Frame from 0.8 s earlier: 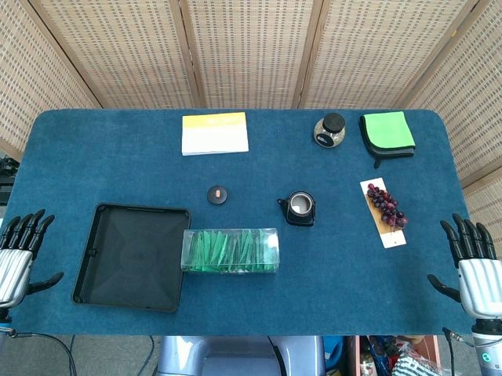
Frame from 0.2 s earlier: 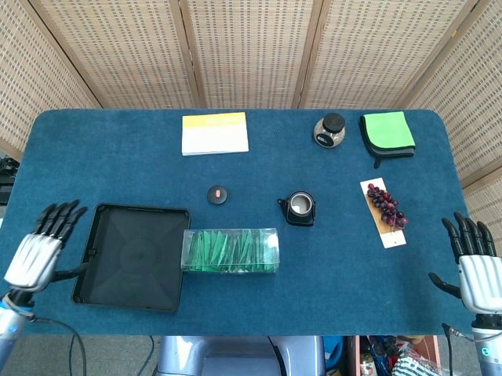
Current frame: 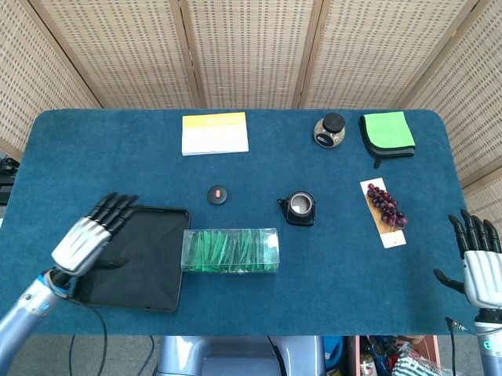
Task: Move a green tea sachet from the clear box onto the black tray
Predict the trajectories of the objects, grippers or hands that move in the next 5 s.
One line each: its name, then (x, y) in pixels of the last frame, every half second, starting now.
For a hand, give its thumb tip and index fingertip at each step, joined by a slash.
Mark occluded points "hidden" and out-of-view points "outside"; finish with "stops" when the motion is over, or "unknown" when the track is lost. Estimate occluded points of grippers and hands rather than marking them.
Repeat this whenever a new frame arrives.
clear hinged box lid: (231, 247) (231, 247) (231, 247) (232, 244) (233, 231) (232, 213) stops
left robot hand: (128, 261)/(142, 207) (177, 277)/(215, 231) (202, 273)/(239, 229) (220, 264)/(251, 228) (221, 240)/(243, 213) (215, 209)/(232, 180) (212, 222)/(233, 194) (217, 242)/(240, 221) (225, 246)/(246, 231) (230, 246)/(247, 234) (232, 244)/(242, 239)
right robot hand: (435, 270)/(449, 215) (440, 268)/(457, 213) (443, 267)/(461, 213) stops

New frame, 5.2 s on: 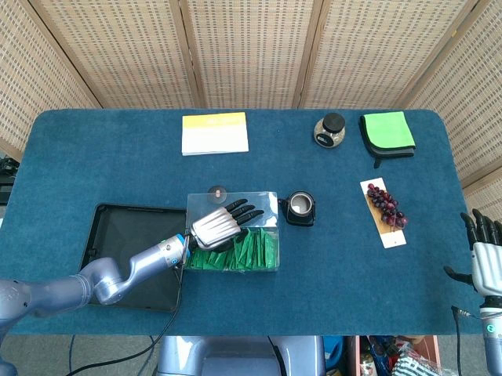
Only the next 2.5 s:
green tea sachets: (236, 250) (236, 249) (236, 245) (231, 220) (184, 218) (137, 235)
left robot hand: (233, 244)/(238, 241) (232, 243)/(236, 240) (233, 233)/(236, 230) (221, 212)/(224, 209) (172, 214)/(174, 210) (124, 233)/(127, 230)
right robot hand: (445, 267)/(462, 214) (444, 267)/(461, 213) (443, 268)/(460, 213) (440, 268)/(457, 214) (438, 269)/(453, 215) (435, 269)/(449, 215)

